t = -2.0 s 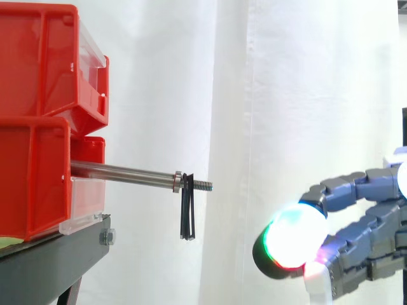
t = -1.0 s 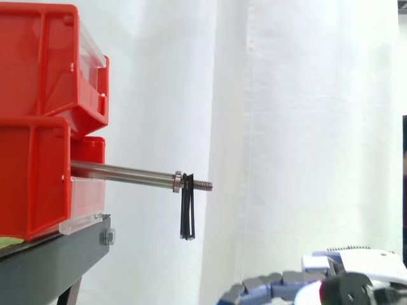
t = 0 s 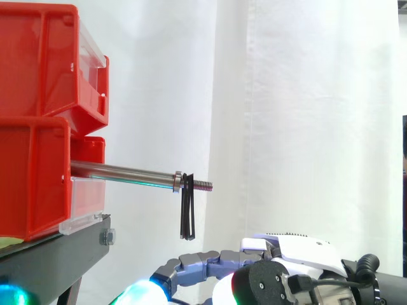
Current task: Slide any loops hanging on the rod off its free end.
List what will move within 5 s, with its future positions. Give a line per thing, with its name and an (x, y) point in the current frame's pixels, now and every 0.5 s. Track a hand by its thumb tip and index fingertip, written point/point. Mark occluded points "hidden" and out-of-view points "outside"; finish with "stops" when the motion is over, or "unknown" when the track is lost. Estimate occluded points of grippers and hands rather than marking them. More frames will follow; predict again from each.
black rubber band: (190, 207) (190, 207) (190, 207) (190, 207) (192, 207) (194, 206) (196, 206) (197, 205) (198, 204) (200, 204) (202, 203)
black rubber band: (185, 206) (185, 206) (185, 206) (185, 206) (187, 206) (190, 206) (192, 205) (193, 205) (195, 204) (196, 204) (199, 203)
robot hand with glowing fingertips: (217, 299)/(136, 304) (203, 242)/(132, 287) (207, 216)/(138, 257) (210, 224)/(150, 260) (213, 224)/(165, 249) (217, 224)/(178, 241) (217, 225)/(183, 245) (217, 226)/(187, 250) (218, 223)/(191, 250) (218, 214)/(194, 241) (220, 200)/(196, 226)

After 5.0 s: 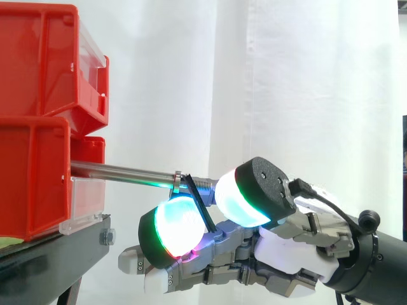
black rubber band: (202, 203) (204, 203) (207, 202) (208, 202) (211, 202) (213, 201) (212, 198) (213, 197) (219, 200) (242, 189) (263, 180)
black rubber band: (199, 203) (201, 203) (203, 203) (205, 203) (206, 203) (208, 202) (207, 200) (207, 199) (212, 202) (233, 193) (253, 185)
robot hand with glowing fingertips: (220, 200)/(196, 226) (219, 226)/(205, 239) (224, 224)/(209, 238) (223, 217)/(210, 232) (225, 218)/(211, 231) (227, 205)/(212, 229) (219, 213)/(211, 226) (220, 213)/(211, 225) (227, 230)/(218, 240) (250, 216)/(241, 226) (272, 202)/(263, 212)

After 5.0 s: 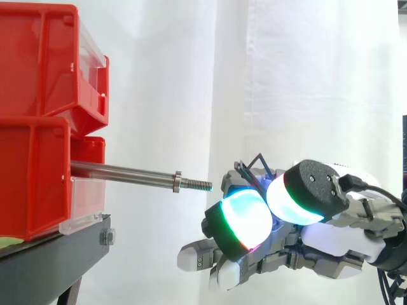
black rubber band: (263, 179) (264, 189) (264, 193) (262, 198) (254, 217) (260, 218) (277, 225) (292, 232) (291, 233) (286, 214) (289, 222)
black rubber band: (253, 185) (245, 192) (239, 195) (239, 218) (240, 286) (249, 288) (273, 291) (295, 294) (302, 296) (290, 284) (296, 290)
robot hand with glowing fingertips: (272, 202)/(263, 212) (272, 208)/(261, 207) (268, 206)/(258, 204) (263, 205)/(255, 210) (257, 223)/(251, 229) (262, 223)/(258, 230) (279, 231)/(275, 238) (293, 238)/(290, 245) (295, 235)/(293, 244) (289, 216)/(285, 225) (293, 224)/(289, 233)

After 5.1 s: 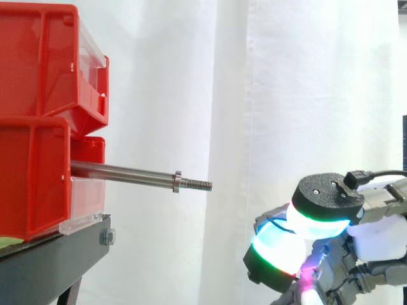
black rubber band: (291, 227) (298, 236) (303, 243) (312, 242) (312, 249) (307, 254) (308, 252) (310, 247) (314, 243) (317, 240) (317, 240)
black rubber band: (300, 294) (306, 301) hidden hidden hidden hidden hidden hidden hidden hidden hidden
robot hand with glowing fingertips: (295, 229)/(292, 238) (303, 239)/(299, 248) (308, 245)/(303, 253) (312, 250)/(305, 255) (314, 255)/(309, 261) (314, 254)/(309, 263) (313, 252)/(309, 260) (314, 251)/(308, 256) (316, 252)/(307, 253) stops

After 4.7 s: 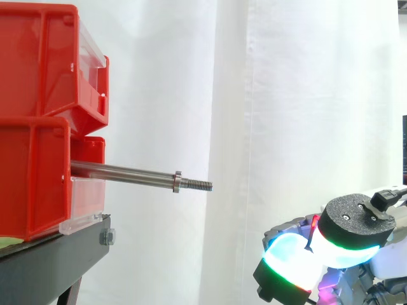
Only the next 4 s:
black rubber band: (317, 240) (317, 240) (315, 240) (315, 241) (310, 241) (308, 243) stops
robot hand with glowing fingertips: (318, 254)/(307, 251) (318, 254)/(307, 251) (317, 252)/(307, 251) (316, 253)/(307, 252) (313, 248)/(307, 254) (311, 245)/(306, 253) stops

